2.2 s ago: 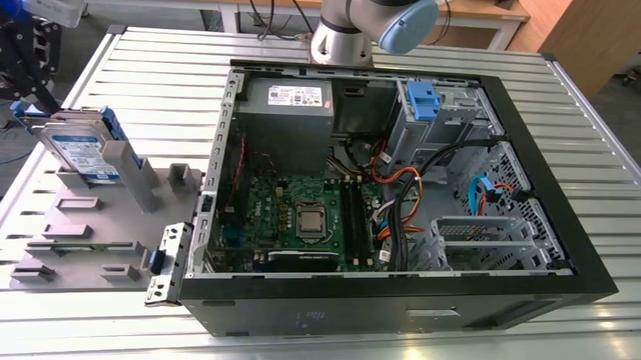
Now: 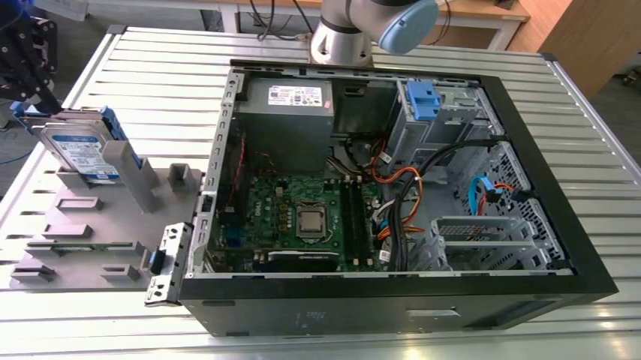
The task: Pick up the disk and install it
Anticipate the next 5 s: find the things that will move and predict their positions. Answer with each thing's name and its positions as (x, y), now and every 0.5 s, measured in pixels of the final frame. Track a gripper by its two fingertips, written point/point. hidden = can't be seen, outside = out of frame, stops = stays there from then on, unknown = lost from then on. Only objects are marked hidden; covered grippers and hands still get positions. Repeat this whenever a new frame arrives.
gripper: (57, 123)/(57, 123) (65, 123)/(64, 123) (67, 123)/(67, 123) (67, 123)/(67, 123) (68, 122)/(67, 123) (66, 122)/(65, 122) (65, 122)/(65, 123) (65, 122)/(65, 123) (65, 122)/(65, 123) (67, 120)/(63, 126) (70, 115)/(59, 130)

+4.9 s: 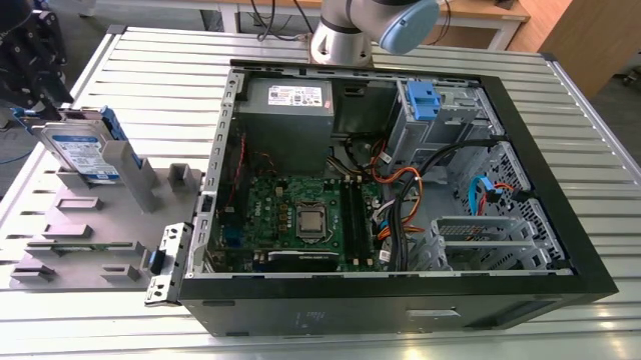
gripper: (69, 116)/(60, 130) (72, 109)/(55, 134) (73, 106)/(53, 137) (76, 108)/(57, 138) (76, 111)/(58, 141) (78, 115)/(61, 145) (80, 120)/(64, 150) (81, 123)/(66, 153) stops

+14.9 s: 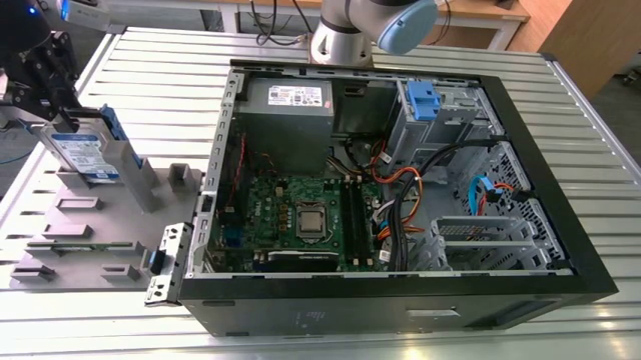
hard disk in blue caddy: (83, 144) (82, 143) (81, 141) (79, 138) (79, 137) (78, 137) (78, 136) (77, 135) (76, 134) stops
gripper: (82, 128)/(75, 142) (82, 127)/(74, 141) (79, 124)/(72, 138) (78, 122)/(70, 136) (78, 122)/(70, 135) (77, 121)/(69, 134) (75, 119)/(68, 132) (75, 119)/(68, 132) (75, 118)/(67, 131) (73, 116)/(65, 129) (72, 114)/(64, 127)

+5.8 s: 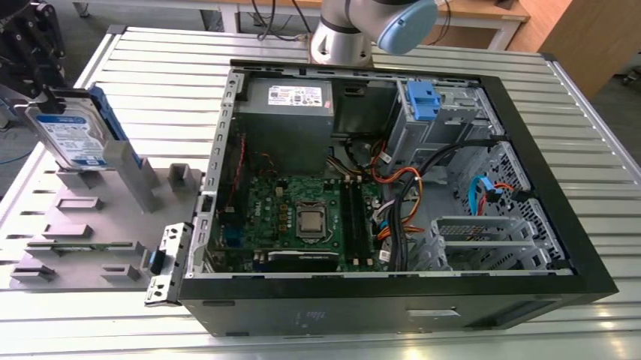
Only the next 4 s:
hard disk in blue caddy: (71, 127) (71, 127) (70, 126) (69, 125) (69, 124) (68, 123) (68, 123) (66, 120) (63, 116)
gripper: (69, 110)/(61, 123) (69, 110)/(61, 123) (68, 109)/(60, 123) (68, 108)/(60, 122) (67, 107)/(58, 120) (67, 106)/(58, 120) (66, 106)/(58, 119) (63, 102)/(55, 115) (59, 96)/(50, 110)

